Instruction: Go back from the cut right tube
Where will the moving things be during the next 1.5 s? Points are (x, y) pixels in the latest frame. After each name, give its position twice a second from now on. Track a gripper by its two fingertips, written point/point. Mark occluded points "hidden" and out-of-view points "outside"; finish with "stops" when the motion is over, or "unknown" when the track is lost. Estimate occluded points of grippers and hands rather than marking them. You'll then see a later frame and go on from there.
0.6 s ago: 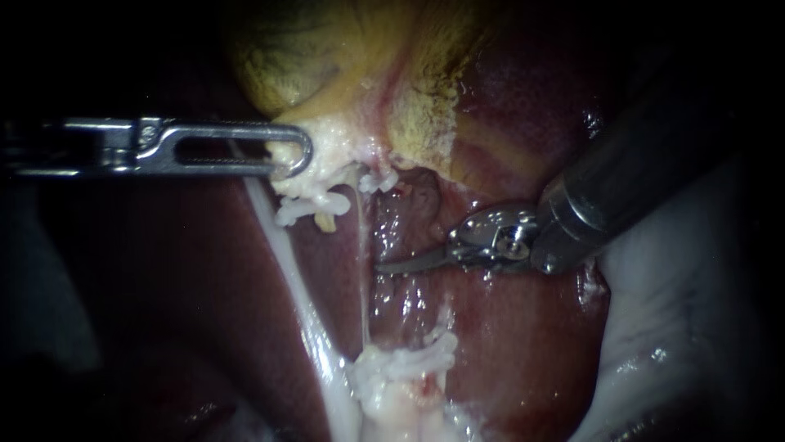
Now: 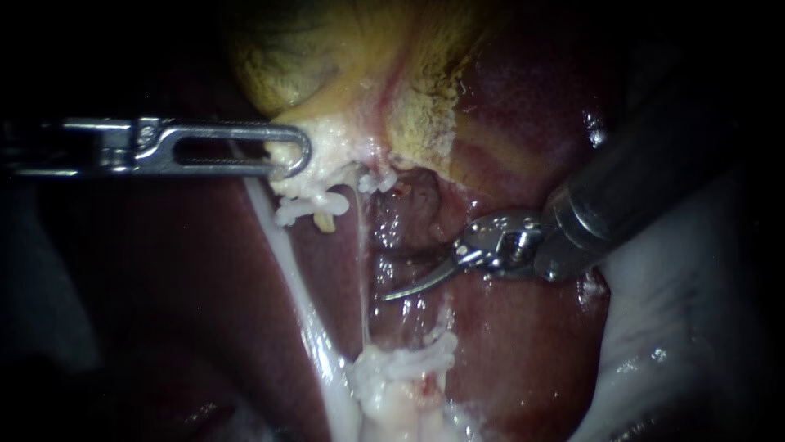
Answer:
right gripper: (383, 253)/(380, 298) (414, 243)/(417, 294) (463, 211)/(474, 271) (481, 192)/(489, 253)

